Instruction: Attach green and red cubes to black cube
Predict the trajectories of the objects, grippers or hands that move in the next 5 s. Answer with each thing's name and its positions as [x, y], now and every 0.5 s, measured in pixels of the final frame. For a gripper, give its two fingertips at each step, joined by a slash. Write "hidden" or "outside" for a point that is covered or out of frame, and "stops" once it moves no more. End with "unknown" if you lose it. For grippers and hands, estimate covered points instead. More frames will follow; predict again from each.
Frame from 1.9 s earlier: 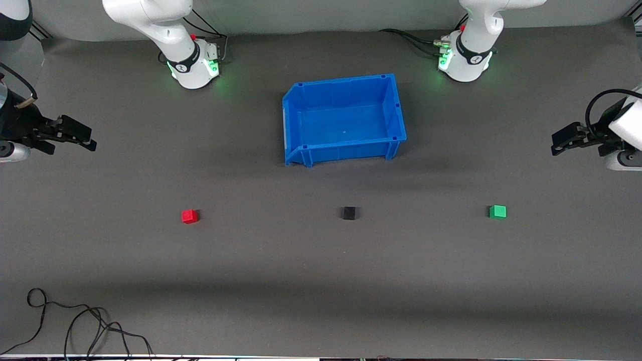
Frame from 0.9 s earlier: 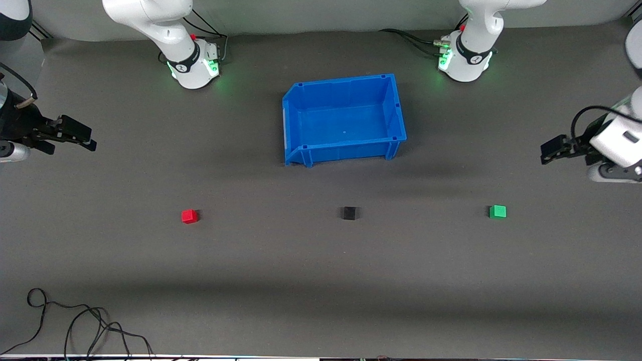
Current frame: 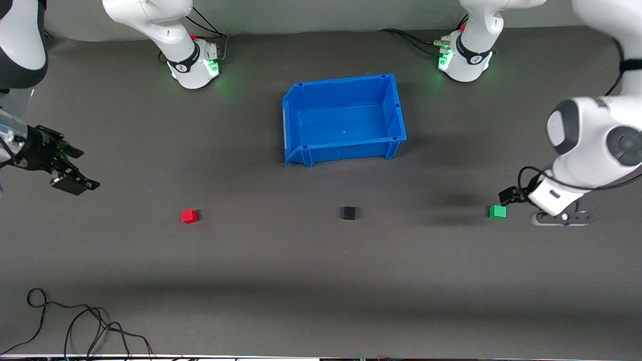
red cube: [190, 216] [190, 216] [190, 216] [190, 216] [190, 216] [190, 218] [190, 222] [198, 223] [242, 218] [287, 216] [320, 214]
green cube: [498, 212] [498, 212] [498, 212] [498, 212] [498, 212] [497, 212] [491, 214] [475, 214] [443, 211] [406, 213] [377, 214]
robot's left gripper: [505, 203]/[537, 202] [491, 210]/[520, 210] [490, 212]/[517, 213] [489, 215]/[508, 216] [490, 216]/[506, 218] [492, 219]/[504, 219] [486, 221]/[497, 220] [474, 222]/[484, 214] [447, 220]/[452, 209] [408, 224]/[408, 212] [385, 220]/[384, 208]
robot's right gripper: [80, 156]/[96, 185] [116, 176]/[122, 208] [147, 194]/[147, 223] [174, 206]/[172, 233] [185, 209]/[184, 234] [186, 210]/[186, 232] [188, 217]/[188, 227] [194, 220]/[194, 231] [241, 213]/[241, 225] [291, 209]/[290, 221] [321, 210]/[320, 221]

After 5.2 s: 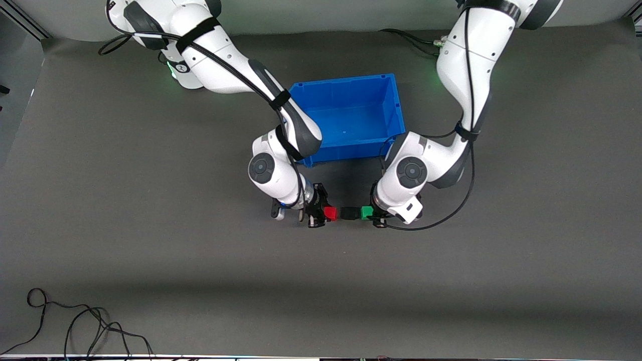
robot's left gripper: [372, 219]/[371, 208] [366, 220]/[365, 209] [365, 218]/[364, 208] [364, 219]/[363, 209] [364, 222]/[363, 205] [387, 238]/[384, 211] [440, 231]/[445, 201] [494, 213]/[513, 187] [535, 190]/[565, 174] [548, 174]/[590, 175] [550, 173]/[593, 175]
robot's right gripper: [329, 209]/[328, 220] [333, 208]/[332, 219] [336, 207]/[335, 218] [336, 207]/[335, 219] [336, 201]/[334, 226] [318, 203]/[318, 231] [285, 186]/[289, 217] [227, 160]/[240, 191] [154, 144]/[174, 171] [87, 138]/[116, 154] [43, 146]/[79, 150]

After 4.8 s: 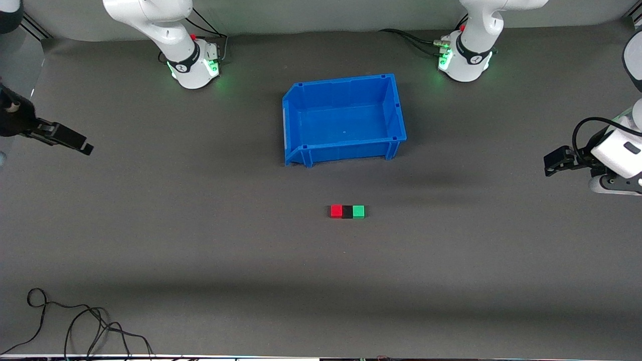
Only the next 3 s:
robot's right gripper: [58, 142]/[91, 151] [41, 149]/[79, 149] stops

